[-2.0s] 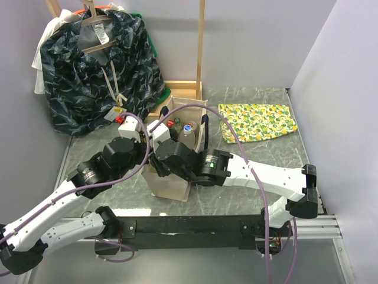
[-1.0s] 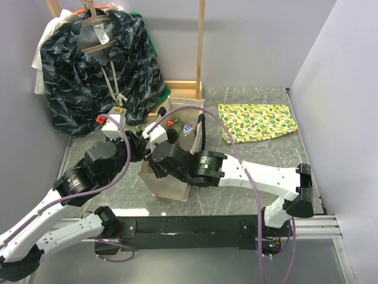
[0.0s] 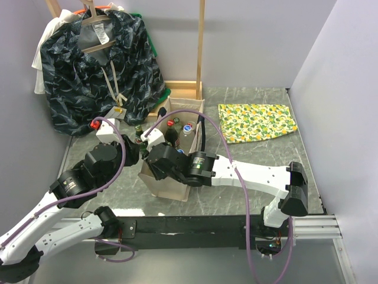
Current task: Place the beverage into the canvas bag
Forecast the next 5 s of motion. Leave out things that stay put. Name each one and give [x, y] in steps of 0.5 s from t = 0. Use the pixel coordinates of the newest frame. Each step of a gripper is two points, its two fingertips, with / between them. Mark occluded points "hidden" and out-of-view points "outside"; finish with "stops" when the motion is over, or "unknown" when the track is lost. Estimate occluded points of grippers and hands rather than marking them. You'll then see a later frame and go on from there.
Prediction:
robot's left gripper: [132, 145]/[140, 145] [130, 145]/[140, 144] [129, 145]/[141, 144] [128, 144]/[141, 143] [127, 144]/[141, 143] [127, 144]/[142, 143] [128, 144]/[142, 143] [128, 143]/[142, 142] [129, 143]/[143, 142] [130, 143]/[146, 141] [127, 132]/[141, 128]
robot's right gripper: [150, 168]/[156, 164] [152, 171]/[157, 167] [152, 172]/[157, 168] [153, 172]/[158, 168] [153, 172]/[159, 168] [151, 174]/[159, 169] [151, 174]/[161, 168] [151, 168]/[161, 162] [153, 155]/[165, 150] [167, 145]/[180, 141] [174, 143]/[188, 139]

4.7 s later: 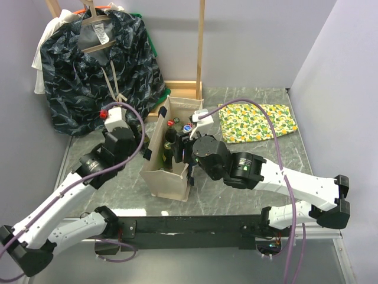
green glass bottle with yellow label: [142, 141] [142, 141] [142, 141] [142, 141] [142, 141] [142, 141] [140, 143] [138, 147] [134, 147] [129, 142] [126, 137]
robot's left gripper: [126, 139]/[141, 136] [129, 131]/[142, 126] [134, 129]/[146, 124] [134, 129]/[146, 125] [135, 128]/[143, 125] [137, 127]/[141, 125] [136, 129]/[141, 127] [133, 134]/[138, 132] [126, 132]/[132, 130] [120, 130]/[126, 128] [115, 121]/[121, 120]
robot's right gripper: [171, 144]/[185, 140] [175, 143]/[189, 139] [177, 143]/[190, 139] [178, 142]/[192, 138] [178, 142]/[191, 138] [178, 142]/[191, 138] [178, 142]/[192, 138] [179, 143]/[193, 139] [183, 144]/[196, 141] [189, 146]/[197, 144] [196, 150]/[196, 150]

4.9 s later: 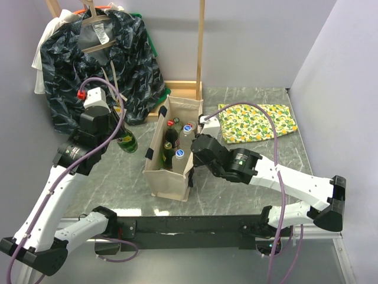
green glass bottle with yellow label: [125, 137] [127, 134] [129, 131] [134, 132] [142, 134] [154, 136] [164, 139] [171, 144] [176, 149] [174, 152] [172, 153]
robot's left gripper: [116, 123]/[122, 122] [117, 118]/[124, 118] [120, 112]/[127, 113] [128, 114]/[134, 116] [135, 111]/[140, 113] [141, 103]/[146, 105] [162, 115]/[168, 118] [172, 124]/[178, 127] [176, 129]/[181, 132] [175, 135]/[180, 137] [174, 134]/[179, 137]

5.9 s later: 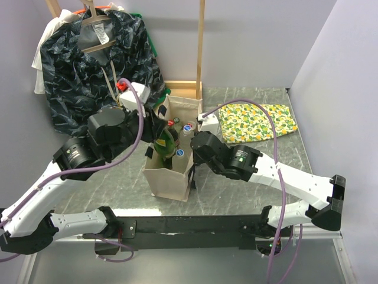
green glass bottle with yellow label: [164, 141] [141, 129] [128, 132] [131, 147] [136, 155] [137, 158] [137, 160] [137, 162] [137, 163] [136, 163] hidden
robot's left gripper: [160, 118]/[167, 121] [135, 101]/[143, 103] [117, 105]/[125, 104] [123, 127]/[130, 126] [130, 132]/[136, 131] [124, 142]/[130, 140] [125, 146]/[131, 143] [126, 148]/[132, 145] [122, 146]/[134, 140] [127, 129]/[141, 124] [138, 142]/[152, 141]
robot's right gripper: [194, 148]/[194, 148] [192, 147]/[192, 147] [195, 149]/[195, 149] [195, 150]/[195, 150] [196, 155]/[196, 155] [196, 155]/[196, 155] stops

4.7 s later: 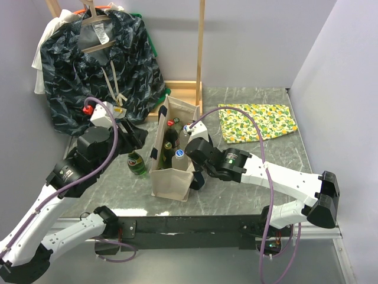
robot's left gripper: [132, 134]/[146, 131] [140, 151]/[154, 150] [150, 163]/[162, 163] [153, 167]/[154, 167] [153, 173]/[153, 173] [151, 179]/[151, 179] [152, 181]/[152, 181] [151, 181]/[151, 181] [147, 176]/[147, 176] [142, 170]/[143, 170] [132, 159]/[144, 158]
robot's right gripper: [196, 158]/[196, 158] [195, 158]/[195, 158] [196, 159]/[196, 159] [198, 162]/[198, 162] [198, 165]/[198, 165] [198, 168]/[198, 168] [199, 171]/[199, 171] [199, 173]/[199, 173] [198, 170]/[198, 170] [200, 159]/[200, 159] [204, 156]/[204, 156]

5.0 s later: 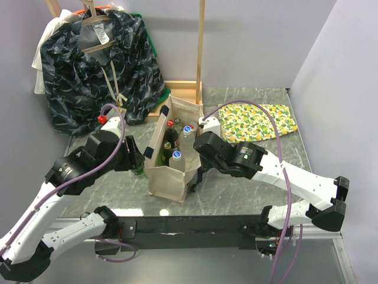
green glass bottle with yellow label: [136, 163] [135, 163] [135, 163] [135, 163] [135, 163] [135, 163] [135, 163] [133, 154] [131, 142] [131, 133] [140, 130]
robot's left gripper: [131, 159]/[144, 158] [123, 151]/[141, 148] [121, 156]/[137, 152] [123, 153]/[136, 149] [125, 151]/[135, 148] [127, 153]/[136, 151] [128, 152]/[135, 151] [126, 145]/[132, 144] [119, 132]/[126, 131] [117, 120]/[124, 119] [133, 111]/[141, 111]

